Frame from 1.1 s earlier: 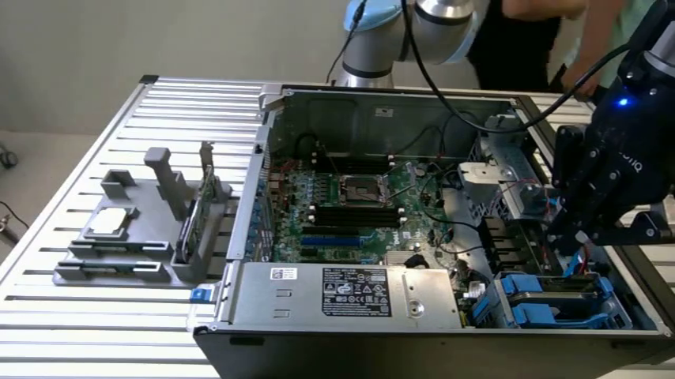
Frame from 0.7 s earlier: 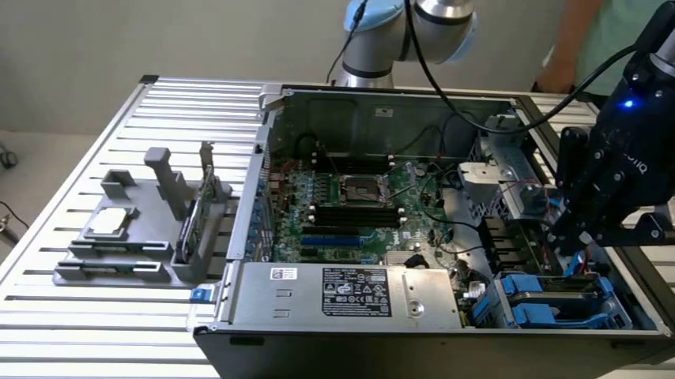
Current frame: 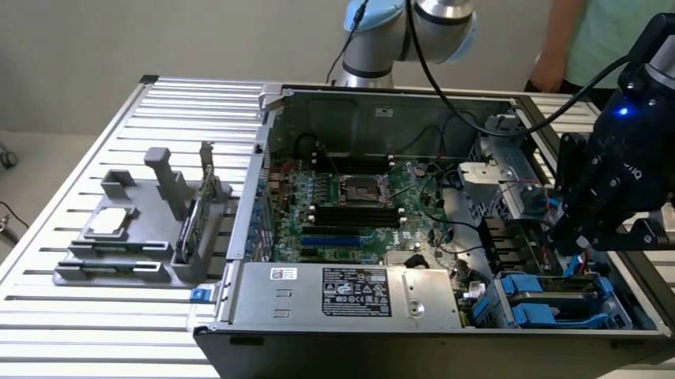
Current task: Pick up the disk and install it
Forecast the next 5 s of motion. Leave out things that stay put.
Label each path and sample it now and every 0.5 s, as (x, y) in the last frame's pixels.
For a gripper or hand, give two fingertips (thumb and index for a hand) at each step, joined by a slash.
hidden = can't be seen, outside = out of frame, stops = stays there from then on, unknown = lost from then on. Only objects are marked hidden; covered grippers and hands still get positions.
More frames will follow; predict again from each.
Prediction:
human hand: (555, 88)/(545, 95) (556, 77)/(547, 85) (556, 65)/(546, 72) (550, 58)/(540, 66) (548, 56)/(539, 64) (550, 57)/(540, 64) (551, 58)/(542, 65) (550, 60)/(541, 67) (551, 62)/(541, 68) stops
gripper: (565, 256)/(557, 243) (563, 253)/(560, 247) (562, 255)/(559, 250) (560, 261)/(558, 256) (561, 269)/(559, 264) (561, 274)/(559, 269) (558, 275)/(555, 270) stops

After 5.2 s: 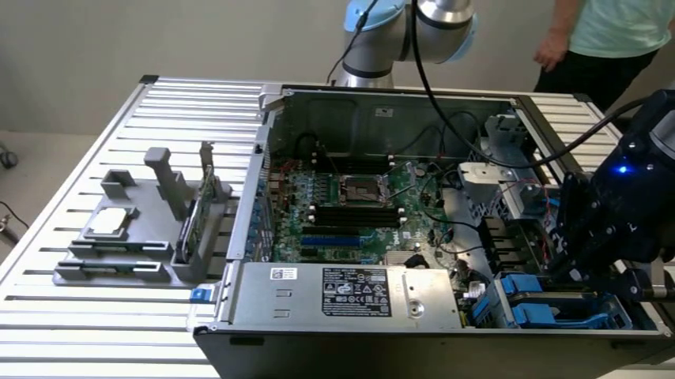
gripper: (558, 281)/(556, 275) (557, 280)/(555, 274) (557, 280)/(555, 275) (557, 282)/(555, 276) (558, 282)/(556, 276) (558, 284)/(556, 279) (557, 286)/(555, 280) (557, 286)/(555, 280) (562, 287)/(556, 273) (558, 282)/(553, 268) (546, 279)/(541, 265)

